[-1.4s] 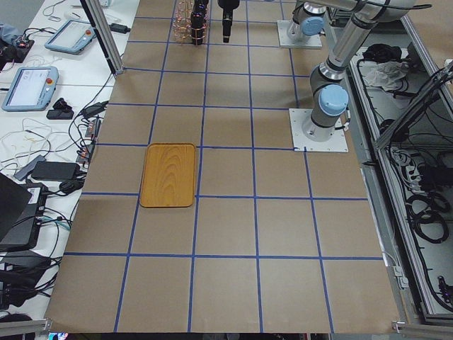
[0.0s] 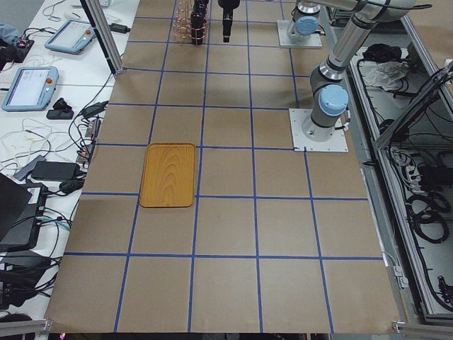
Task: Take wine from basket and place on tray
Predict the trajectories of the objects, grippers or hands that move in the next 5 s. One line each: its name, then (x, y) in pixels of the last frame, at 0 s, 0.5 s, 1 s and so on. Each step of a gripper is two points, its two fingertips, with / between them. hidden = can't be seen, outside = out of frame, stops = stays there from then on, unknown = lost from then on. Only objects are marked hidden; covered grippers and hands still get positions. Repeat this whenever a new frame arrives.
robot's right gripper: outside outside outside outside (202, 1)/outside (204, 1)/outside (204, 1)/outside (204, 0)/outside outside stops

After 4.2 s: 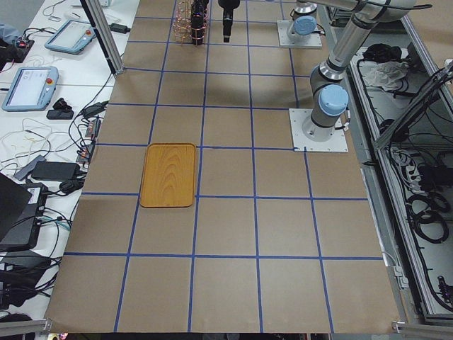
robot's right gripper: outside outside outside (199, 0)/outside (199, 0)/outside outside outside outside outside outside outside

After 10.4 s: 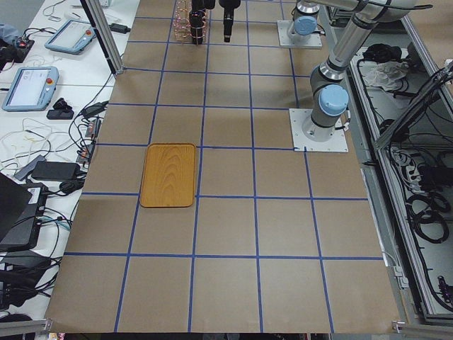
dark wine bottle: hidden hidden (212, 15) (210, 40) (212, 53) (214, 65) stops
robot's left gripper: (227, 42)/(228, 27) (227, 42)/(228, 27) (228, 42)/(229, 27) (229, 42)/(230, 27) (229, 42)/(230, 27) (229, 43)/(230, 28) (229, 43)/(230, 28) (229, 43)/(230, 28) (227, 42)/(228, 27) (222, 38)/(221, 22) (216, 39)/(216, 24)
robot's right gripper: outside outside outside (217, 23)/(217, 19) (218, 39)/(219, 36) (219, 50)/(220, 47) (220, 52)/(221, 48) (216, 45)/(219, 37) (206, 13)/(209, 5) outside outside

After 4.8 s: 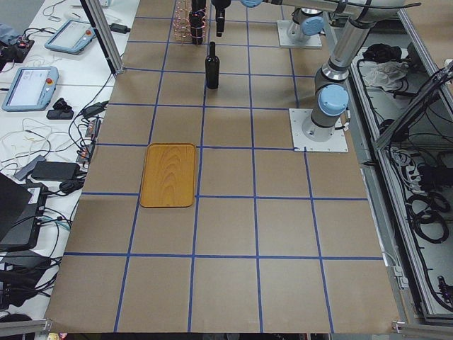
dark wine bottle: (212, 68) (212, 68) (212, 68) (212, 68) (212, 68) (212, 67) (206, 75) (197, 87) (188, 99) (179, 114) (171, 132)
robot's left gripper: (219, 36)/(219, 20) (211, 43)/(211, 29) (208, 50)/(207, 37) (209, 56)/(209, 44) (210, 57)/(210, 45) (211, 55)/(211, 47) (213, 53)/(212, 48) (204, 53)/(203, 48) (187, 72)/(187, 67) (176, 111)/(176, 104) (168, 121)/(169, 115)

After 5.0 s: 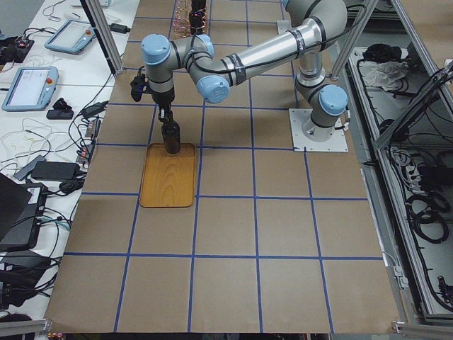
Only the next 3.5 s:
robot's left gripper: (167, 122)/(168, 115) (167, 126)/(168, 119) (168, 127)/(169, 121) (166, 128)/(168, 113) (181, 97)/(182, 80) (203, 54)/(202, 38) (210, 47)/(208, 31) (214, 47)/(212, 31)

